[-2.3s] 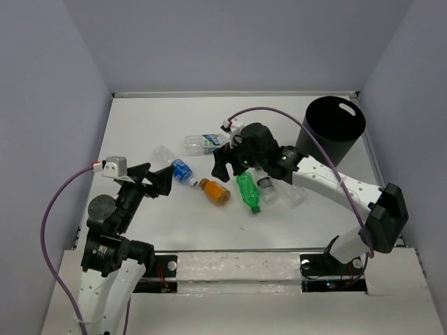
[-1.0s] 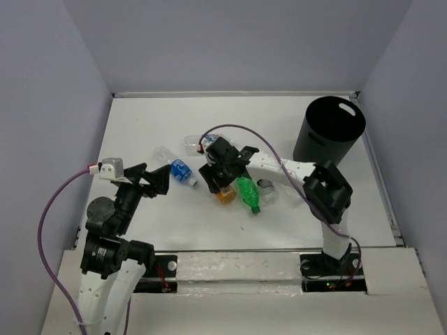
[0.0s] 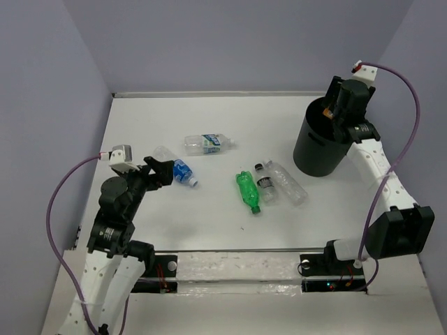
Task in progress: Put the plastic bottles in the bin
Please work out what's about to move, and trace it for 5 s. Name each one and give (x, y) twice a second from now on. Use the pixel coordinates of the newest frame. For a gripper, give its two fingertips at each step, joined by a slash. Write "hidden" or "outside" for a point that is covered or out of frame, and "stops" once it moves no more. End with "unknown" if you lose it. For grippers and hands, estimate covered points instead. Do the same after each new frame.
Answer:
orange bottle: (333, 113) (326, 137) hidden hidden hidden hidden hidden hidden (323, 144) stops
clear bottle with blue label: (175, 166) (175, 166) (175, 166) (171, 170) (192, 167) (217, 152) (264, 121) (322, 101) (320, 123) stops
robot's left gripper: (151, 165)/(172, 161) (163, 179)/(181, 167) (166, 173)/(184, 162) (164, 174)/(178, 165) (183, 168)/(197, 166) (205, 174)/(218, 179) (203, 170)/(221, 176) (220, 133)/(244, 135) (209, 115)/(230, 123) (209, 128)/(224, 141) (207, 141)/(221, 152)
robot's right gripper: (335, 93)/(355, 99) (325, 92)/(351, 100) (241, 137)/(263, 129) (218, 162)/(236, 151) (195, 151)/(212, 145) (190, 155)/(202, 152) (256, 94)/(266, 96) (340, 61)/(358, 67) (329, 87)/(356, 95) (329, 84)/(356, 92) (319, 88)/(346, 94)

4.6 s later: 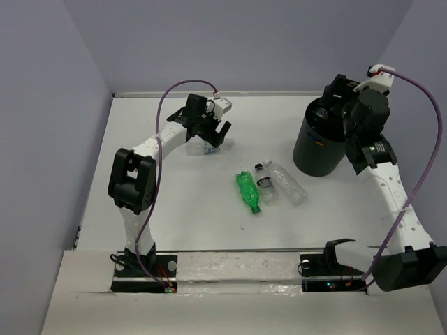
clear bottle with blue-green label: (209, 144) (210, 147) (207, 145) (230, 129) (235, 143) (258, 141) (293, 132) (329, 122) (336, 124) (334, 128) (331, 132)
robot's left gripper: (207, 129)/(223, 141) (206, 143)/(221, 154) (208, 143)/(219, 149) (230, 122)/(243, 131) (239, 143)/(251, 152) (230, 147)/(247, 160) (232, 172)/(251, 179) (233, 183)/(254, 188) (232, 189)/(254, 193) (239, 184)/(258, 187) (236, 182)/(255, 184)
robot's right gripper: (326, 86)/(354, 93) (318, 88)/(345, 94) (311, 89)/(336, 92) (248, 109)/(265, 103) (228, 129)/(244, 125) (240, 114)/(253, 112) (335, 64)/(353, 69) (350, 87)/(368, 91) (335, 93)/(363, 99) (307, 106)/(332, 110) (261, 132)/(283, 127)

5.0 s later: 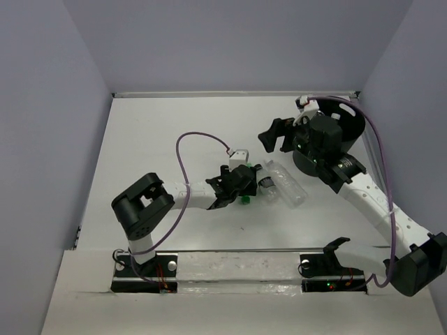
green bottle: (246, 183) (230, 181) (227, 174) (233, 163) (301, 109) (322, 113) (321, 133) (320, 136) (320, 137) (320, 137) hidden
tall clear unlabelled bottle: (286, 183) (286, 183) (286, 183) (286, 183) (286, 183) (288, 181) (291, 178) (296, 174) stops
robot's left gripper: (235, 182)/(253, 184) (222, 187)/(237, 188) (221, 180)/(236, 182) (222, 176)/(242, 181) (226, 180)/(246, 185) (250, 177)/(272, 181) (251, 186)/(273, 189) (252, 188)/(274, 190) (261, 168)/(278, 185) (253, 174)/(272, 186) (232, 160)/(253, 168)
robot's right gripper: (260, 134)/(282, 129) (248, 152)/(267, 149) (226, 160)/(242, 160) (228, 152)/(238, 153) (305, 81)/(324, 86) (339, 89)/(359, 95) (323, 97)/(351, 103) (306, 107)/(332, 111) (301, 111)/(325, 114) (293, 119)/(315, 119) (262, 167)/(283, 162)

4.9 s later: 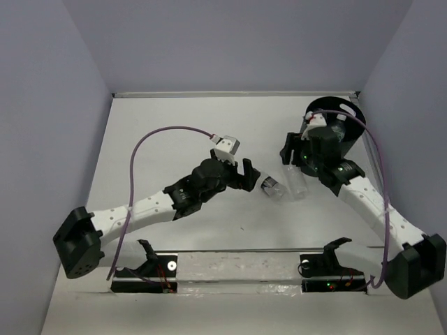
small bottle with black label: (270, 186) (271, 186) (259, 165) (344, 98) (341, 119) (341, 126) (342, 127) (342, 127) (341, 127) hidden hidden
tall clear unlabelled bottle: (294, 174) (294, 174) (294, 174) (294, 174) (294, 174) (294, 174) (294, 172) (305, 148) (341, 90) (340, 97) (335, 111)
robot's left gripper: (238, 164)/(259, 172) (195, 156)/(218, 160) (167, 157)/(191, 160) (165, 160)/(189, 165) stops
robot's right gripper: (279, 152)/(296, 151) (257, 182)/(277, 174) (249, 164)/(260, 159) (350, 70)/(366, 76) (340, 100)/(367, 108) (261, 142)/(282, 138) (282, 170)/(302, 167) (274, 169)/(285, 167) (288, 99)/(304, 99) (334, 101)/(348, 104) (324, 112)/(345, 120)

